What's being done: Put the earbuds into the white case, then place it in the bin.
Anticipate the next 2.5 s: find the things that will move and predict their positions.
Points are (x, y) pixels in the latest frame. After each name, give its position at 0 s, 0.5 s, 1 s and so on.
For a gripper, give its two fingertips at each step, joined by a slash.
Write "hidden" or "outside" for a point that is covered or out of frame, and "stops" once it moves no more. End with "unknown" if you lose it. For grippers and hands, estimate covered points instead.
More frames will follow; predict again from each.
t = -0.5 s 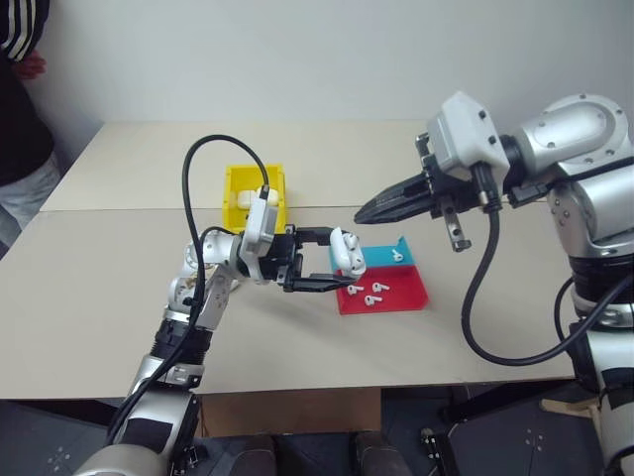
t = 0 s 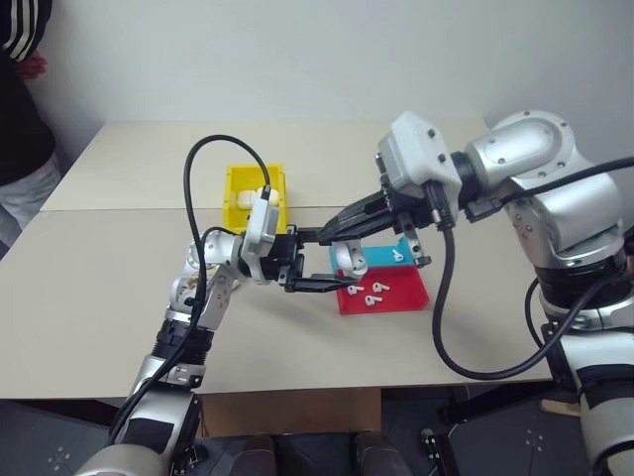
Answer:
white earbud case: (349, 255) (351, 256) (352, 251) (288, 124) (256, 168) (254, 211)
left gripper: (348, 236)/(358, 282) (349, 237)/(358, 283) (350, 233)/(356, 277) (271, 121)/(305, 134) (241, 172)/(269, 177) (231, 189)/(274, 191)
right gripper: (317, 235)/(319, 240) (339, 236)/(341, 240) (352, 221)/(355, 225) (398, 210)/(399, 213) (400, 218)/(402, 221) (399, 223)/(401, 226)

